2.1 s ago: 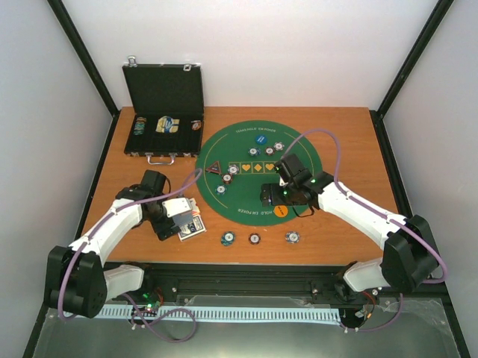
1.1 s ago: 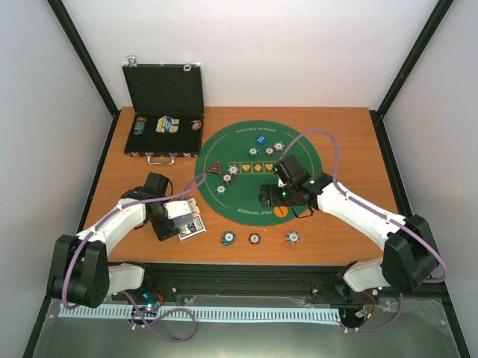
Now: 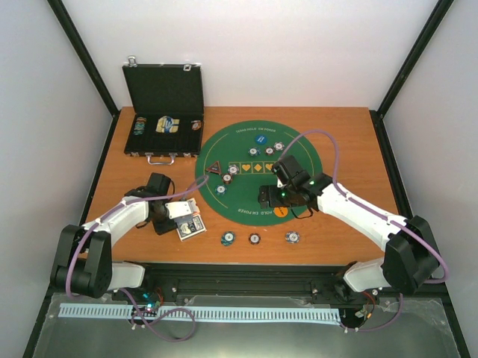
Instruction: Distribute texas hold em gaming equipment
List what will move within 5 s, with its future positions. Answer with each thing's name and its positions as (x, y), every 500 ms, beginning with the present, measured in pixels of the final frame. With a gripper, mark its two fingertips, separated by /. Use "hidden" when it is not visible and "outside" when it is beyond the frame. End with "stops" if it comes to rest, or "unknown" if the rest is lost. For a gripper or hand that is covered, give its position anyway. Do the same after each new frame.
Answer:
deck of blue-backed cards: (184, 214) (184, 213) (184, 211) (188, 206) (191, 206) (191, 207) (191, 207) (192, 208) (192, 212) stops
blue-backed playing card: (184, 213) (184, 213) (184, 210) (188, 204) (191, 205) (191, 206) (191, 206) (193, 207) (193, 212) (195, 213) (198, 211)
robot's left gripper: (167, 213)/(172, 229) (167, 212)/(172, 227) (168, 208)/(173, 224) (180, 203)/(184, 220) (181, 200)/(186, 218) (181, 200)/(185, 218) (182, 195)/(189, 223) (187, 197)/(192, 220) (191, 201)/(194, 226) (194, 206)/(196, 227) (197, 206)/(199, 231)
robot's right gripper: (259, 199)/(285, 198) (257, 200)/(282, 199) (238, 201)/(256, 203) (212, 199)/(221, 204) (201, 202)/(207, 208) (192, 205)/(194, 207) (193, 206)/(194, 208) (194, 210)/(196, 211) (196, 216)/(198, 217) (198, 218)/(199, 220) (202, 216)/(203, 217)

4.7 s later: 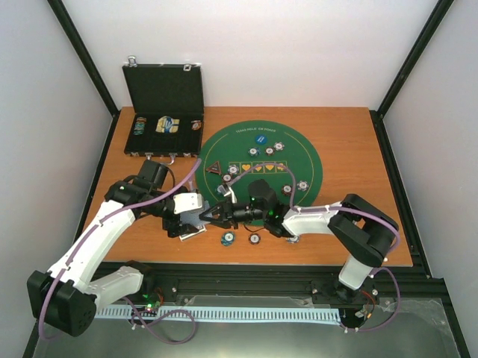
robot's right gripper: (200, 218)/(201, 219) (202, 216)/(203, 217) (201, 216)/(202, 218) (200, 216)/(201, 218) (198, 216)/(200, 217) (197, 217)/(199, 219) (196, 217)/(198, 219) (195, 220)/(197, 221) (194, 218)/(195, 220) (193, 218)/(195, 220) (188, 216)/(192, 218)

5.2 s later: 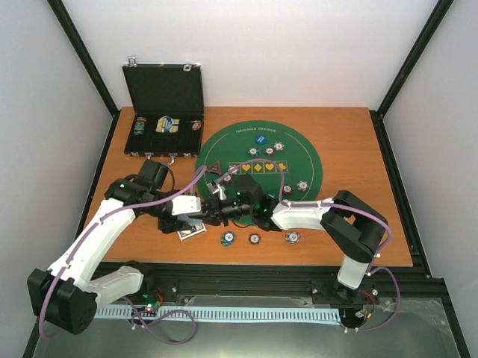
robot's right gripper: (189, 216)/(191, 217) (190, 217)/(192, 218) (191, 216)/(193, 218) (191, 217)/(192, 218) (189, 218)/(190, 219) (188, 215)/(190, 217) (185, 214)/(190, 218) (191, 213)/(195, 216) (194, 210)/(200, 214) (187, 215)/(192, 219) (194, 213)/(198, 215)

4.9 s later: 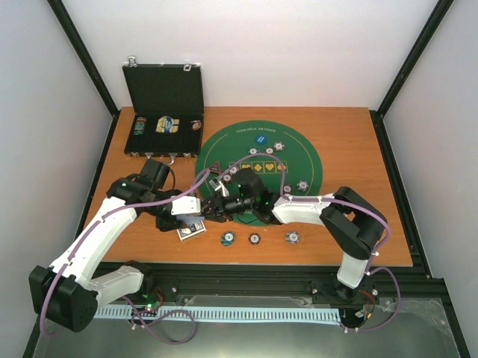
blue-backed playing card: (191, 213) (194, 212) (200, 208) (218, 177) (212, 164) stops
robot's right gripper: (194, 213)/(198, 216) (200, 212)/(202, 213) (208, 207)/(208, 207) (225, 176)/(225, 176) (216, 164)/(216, 164) (214, 159)/(220, 162) (226, 158)/(235, 163) (209, 203)/(218, 207) (192, 209)/(201, 214) (182, 211)/(189, 216) (185, 211)/(189, 215)

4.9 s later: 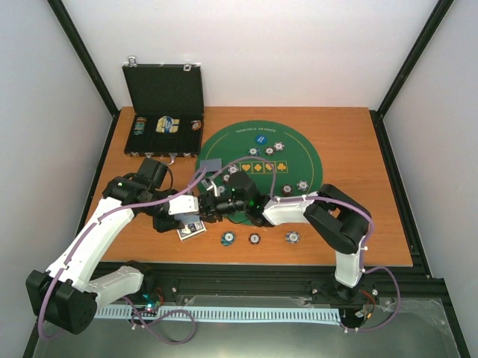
blue-backed playing card: (187, 213) (194, 213) (203, 209) (226, 184) (252, 144) (262, 138) stops
robot's right gripper: (184, 211)/(188, 215) (193, 209)/(197, 213) (199, 209)/(200, 210) (230, 178)/(230, 178) (258, 131)/(258, 131) (263, 131)/(267, 134) (274, 128)/(285, 134) (232, 189)/(244, 194) (203, 211)/(213, 214) (190, 211)/(199, 215) (179, 213)/(187, 217)

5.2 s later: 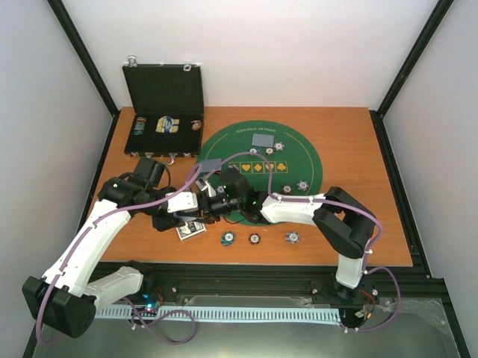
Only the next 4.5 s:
blue-backed playing card: (185, 211) (187, 211) (199, 207) (233, 198) (271, 193) (268, 197) (267, 197) hidden hidden hidden
robot's right gripper: (178, 214)/(185, 218) (187, 213)/(192, 216) (195, 211)/(197, 212) (230, 194)/(232, 195) (273, 191)/(274, 192) (277, 190)/(282, 193) (265, 181)/(275, 185) (207, 207)/(217, 210) (192, 213)/(201, 216) (198, 217)/(207, 220)

